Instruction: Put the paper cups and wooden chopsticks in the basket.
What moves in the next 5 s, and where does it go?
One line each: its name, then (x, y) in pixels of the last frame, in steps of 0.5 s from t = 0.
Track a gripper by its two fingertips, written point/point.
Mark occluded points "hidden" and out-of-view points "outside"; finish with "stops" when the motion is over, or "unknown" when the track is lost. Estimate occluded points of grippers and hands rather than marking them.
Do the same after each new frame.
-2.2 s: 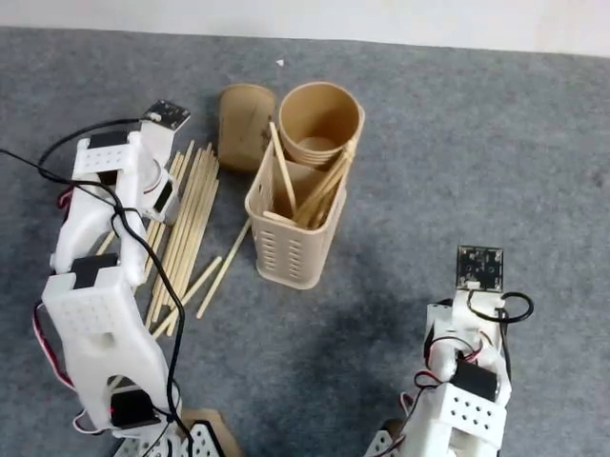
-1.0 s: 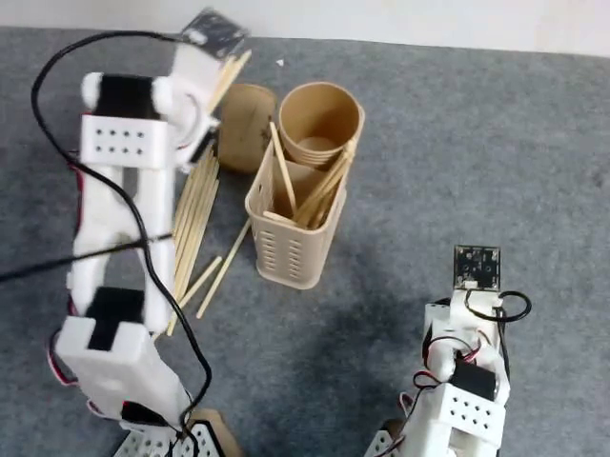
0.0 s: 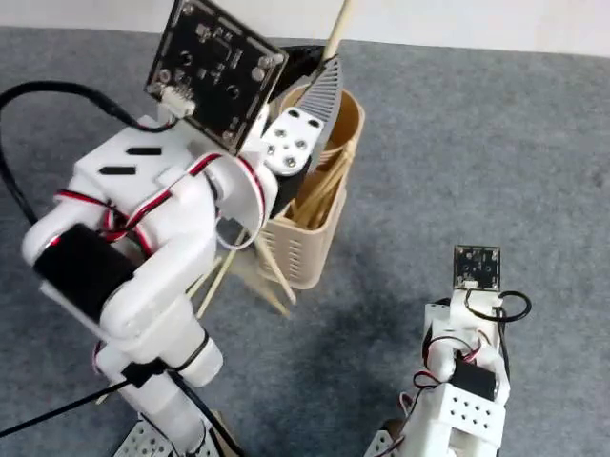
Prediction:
wooden chopstick: (316, 81) (316, 127) (315, 174) (315, 202) stops
wooden chopstick: (253, 228) (205, 253) (158, 278) (130, 293) (130, 293) (130, 293) (130, 293) (130, 293) (130, 293) (128, 292) (124, 287)
wooden chopstick: (221, 257) (184, 290) (146, 322) (124, 342) stops
wooden chopstick: hidden hidden hidden (177, 225) (177, 225) (178, 225) (179, 226) (181, 226) (184, 219) (182, 212) (182, 183)
wooden chopstick: hidden hidden hidden (182, 227) (182, 227) (182, 227) (182, 227) (182, 227) (179, 225) (177, 219) (178, 191)
wooden chopstick: hidden hidden hidden (181, 233) (181, 233) (181, 233) (181, 233) (181, 233) (176, 228) (175, 227) (170, 219)
wooden chopstick: hidden hidden hidden (187, 227) (187, 227) (187, 227) (187, 227) (187, 227) (186, 227) (183, 226) (174, 223)
left gripper: (325, 51)/(338, 57) (241, 73)/(261, 77) (157, 94)/(184, 97) (115, 124)/(146, 128) (136, 169)/(165, 173) (152, 199)/(179, 205) (159, 209)/(186, 215) (167, 219)/(193, 225) (175, 217)/(192, 221) (177, 209)/(190, 213) (177, 176)/(189, 180)

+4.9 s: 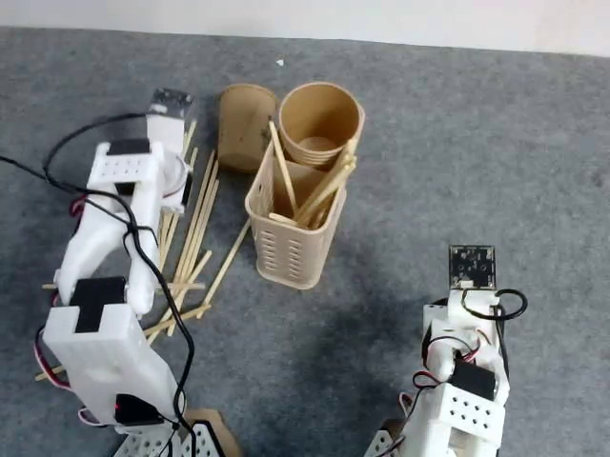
wooden chopstick: (173, 192) (215, 144) (256, 96) (284, 76) (298, 81) (299, 82) (290, 69) (283, 111) (291, 103) (319, 105) (273, 177)
wooden chopstick: (170, 201) (211, 152) (253, 103) (281, 84) (295, 88) (297, 89) (289, 77) (282, 117) (289, 109) (314, 114) (275, 182)
wooden chopstick: (170, 219) hidden hidden hidden hidden hidden hidden hidden hidden (157, 221) (157, 221)
left gripper: (169, 187)/(181, 190) (210, 133)/(223, 137) (251, 80)/(264, 84) (279, 59)/(293, 63) (295, 63)/(308, 67) (300, 62)/(314, 65) (296, 42)/(313, 46) (280, 103)/(297, 107) (286, 98)/(300, 101) (310, 116)/(322, 121) (250, 127)/(283, 138)

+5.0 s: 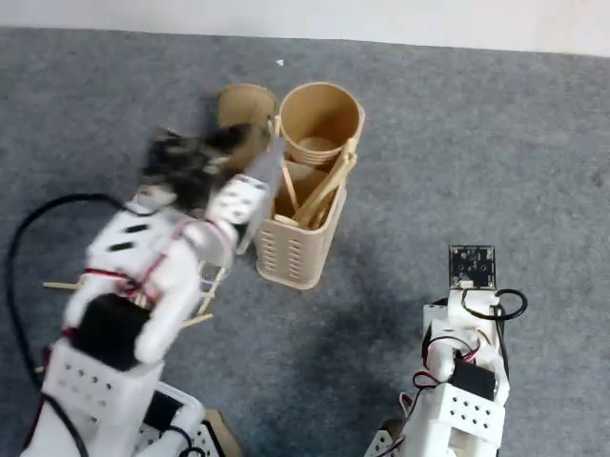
wooden chopstick: hidden (192, 227) (192, 227) (187, 218) (182, 208) (194, 188) (233, 154) (271, 120) (291, 126) (298, 157) (305, 189)
wooden chopstick: hidden (194, 236) (194, 236) (190, 227) (185, 216) (198, 195) (236, 159) (275, 124) (296, 128) (304, 159) (312, 190)
left gripper: (250, 127)/(283, 138) (84, 189)/(116, 187) (151, 211)/(178, 219) (170, 204)/(191, 214) (177, 191)/(192, 199) (195, 173)/(207, 180) (230, 147)/(245, 153) (264, 122)/(282, 126) (250, 127)/(271, 132) (203, 152)/(226, 159) (155, 178)/(181, 186)

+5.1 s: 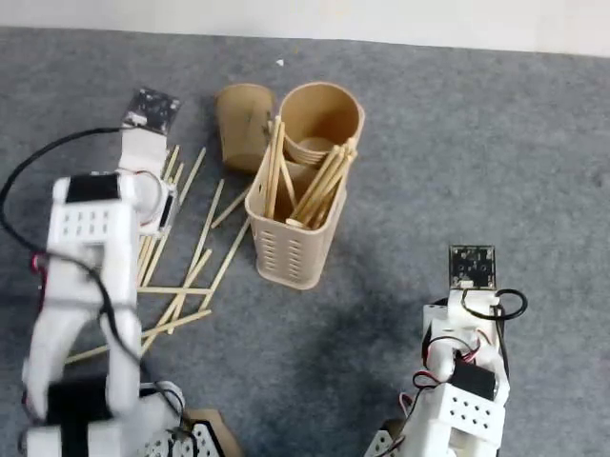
wooden chopstick: (125, 288) (125, 288) (127, 291) (134, 296) (140, 302) (138, 309) (136, 315) stops
wooden chopstick: (151, 219) (151, 219) (150, 206) (149, 175) (148, 143) (184, 131) (227, 119) (287, 125) (312, 200) stops
left gripper: (146, 183)/(173, 191) (148, 196)/(171, 208) (149, 192)/(169, 205) (149, 162)/(163, 171) (148, 131)/(158, 137) (182, 117)/(196, 121) (223, 103)/(240, 106) (261, 95)/(280, 98) (190, 105)/(236, 111) (189, 167)/(223, 175) (187, 229)/(210, 240)

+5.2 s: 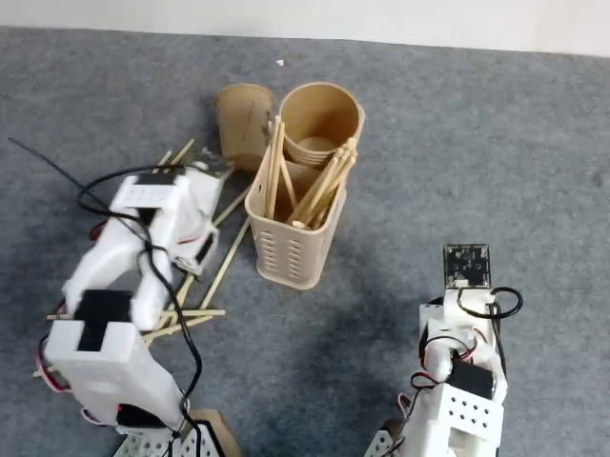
wooden chopstick: (136, 315) (100, 278) hidden hidden hidden hidden (71, 248) hidden (71, 248) stops
wooden chopstick: (123, 346) hidden hidden (83, 305) hidden hidden (83, 305) hidden (83, 305) stops
wooden chopstick: (193, 249) (174, 188) (171, 109) (173, 130) (225, 90) (283, 95) (321, 155) (315, 195) stops
wooden chopstick: (158, 326) hidden hidden (171, 214) (228, 157) (273, 164) (307, 201) (311, 217) stops
left gripper: (187, 253)/(205, 266) (168, 186)/(183, 194) (166, 104)/(181, 108) (167, 151)/(189, 151) (220, 80)/(245, 86) (274, 96)/(294, 102) (303, 129)/(324, 136) (157, 124)/(197, 125) (93, 201)/(123, 212) (91, 233)/(116, 250) (97, 242)/(117, 258)

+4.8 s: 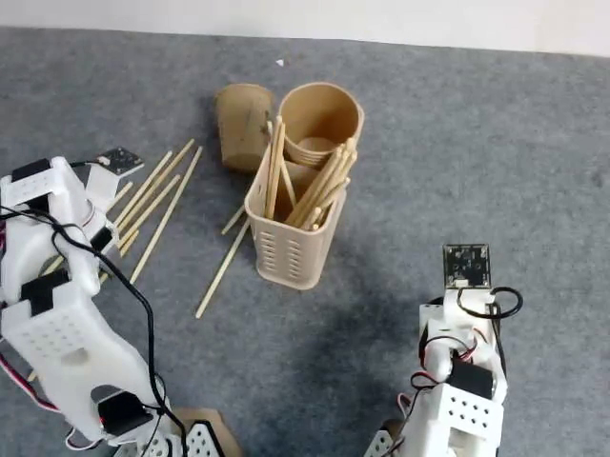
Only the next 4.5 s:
wooden chopstick: (83, 305) (79, 297) (138, 235) (212, 159) (285, 119) (296, 166) (292, 193) (301, 192) stops
left gripper: (95, 243)/(119, 262) (100, 240)/(114, 251) (150, 178)/(166, 188) (211, 100)/(233, 112) (276, 90)/(297, 93) (283, 121)/(305, 125) (216, 132)/(246, 137) (92, 182)/(124, 183) (71, 202)/(96, 219) (89, 218)/(115, 240)

